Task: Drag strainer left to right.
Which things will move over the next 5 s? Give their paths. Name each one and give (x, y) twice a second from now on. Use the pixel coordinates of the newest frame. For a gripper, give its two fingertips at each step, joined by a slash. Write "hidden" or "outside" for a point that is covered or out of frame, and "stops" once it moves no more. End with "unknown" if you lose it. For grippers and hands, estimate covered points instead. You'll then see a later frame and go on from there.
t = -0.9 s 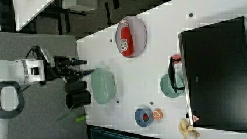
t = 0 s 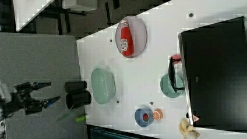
green oval strainer: (103, 86) (103, 86) (103, 86) (103, 86) (104, 85) (107, 85) (110, 84) (119, 83) (129, 83) (137, 82) (141, 80)
black robot gripper: (51, 84)/(60, 98) (72, 84)/(78, 96) (90, 84)/(93, 95) (101, 82)/(103, 95) (107, 80)/(109, 94) (109, 78)/(111, 92) (112, 77)/(114, 92) (123, 76)/(124, 91) (134, 75)/(135, 91) (144, 73)/(144, 91) (151, 70)/(151, 88)

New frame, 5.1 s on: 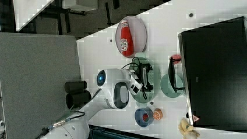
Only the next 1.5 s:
black robot gripper: (152, 69)/(153, 87) (150, 67)/(152, 87) (115, 68)/(121, 88) (81, 69)/(90, 88)

